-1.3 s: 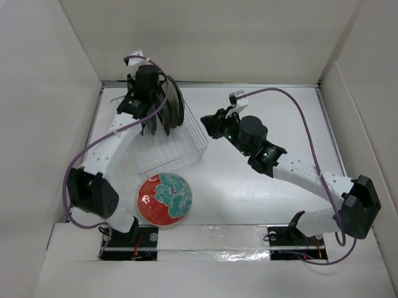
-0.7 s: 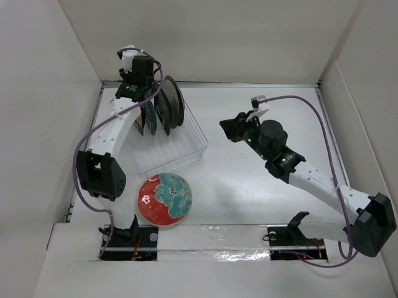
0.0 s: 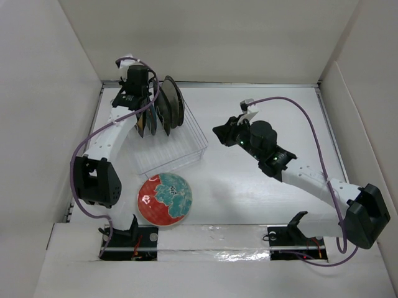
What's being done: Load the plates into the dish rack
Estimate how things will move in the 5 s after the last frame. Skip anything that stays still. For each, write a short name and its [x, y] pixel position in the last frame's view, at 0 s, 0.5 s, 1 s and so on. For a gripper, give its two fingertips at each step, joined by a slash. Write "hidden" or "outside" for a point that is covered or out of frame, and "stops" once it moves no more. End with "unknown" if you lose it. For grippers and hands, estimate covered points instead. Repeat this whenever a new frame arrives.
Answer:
red and teal floral plate: [165, 199] [165, 199] [165, 199] [165, 199] [164, 199] [172, 190] [171, 154] [174, 128] [179, 115] [182, 120] [186, 118]
robot's left gripper: [136, 92]/[139, 90] [135, 105]/[141, 103] [123, 99]/[136, 92] [126, 121]/[132, 118] [124, 130]/[131, 128] [122, 130]/[130, 127] [112, 132]/[120, 128] [118, 135]/[124, 131] [115, 139]/[124, 134] [126, 147]/[129, 145] [136, 149]/[138, 148]
robot's right gripper: [213, 128]/[215, 127] [213, 129]/[215, 128] [210, 150]/[210, 150] [192, 206]/[201, 202] [183, 196]/[186, 195] [198, 193]/[198, 193] [197, 153]/[197, 153] [200, 127]/[200, 127] [199, 114]/[199, 114] [203, 119]/[203, 119] [208, 117]/[208, 117]

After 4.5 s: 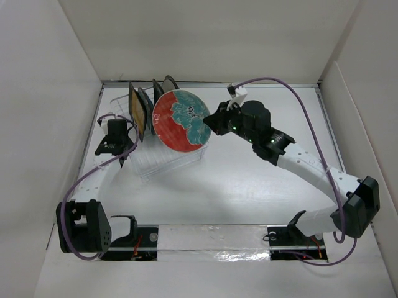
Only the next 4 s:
red and teal floral plate: [182, 120] [186, 118] [181, 108] [160, 112] [148, 114] [143, 112] [139, 116] [139, 118] [140, 120]
white wire dish rack: [160, 132] [166, 132] [171, 132] stops
yellow square plate: [137, 112] [141, 113] [146, 115] stops
dark teal plate: [147, 111] [152, 111] [157, 112] stops
black square plate: [162, 107] [166, 106] [171, 106] stops
gray round plate with dark rim: [173, 102] [177, 100] [181, 98] stops
robot's left gripper: [126, 147]/[129, 145] [136, 149]/[138, 148] [146, 151]/[154, 147] [126, 128]/[136, 124] [120, 129]/[130, 124] [120, 129]/[130, 124] [119, 129]/[129, 124] [116, 129]/[127, 124] [115, 131]/[127, 125]
robot's right gripper: [203, 119]/[203, 119] [208, 117]/[208, 117] [201, 105]/[201, 105] [178, 107]/[178, 107] [160, 103]/[160, 103] [155, 106]/[155, 106] [148, 115]/[150, 114] [145, 119]/[160, 114] [196, 121]/[217, 118]

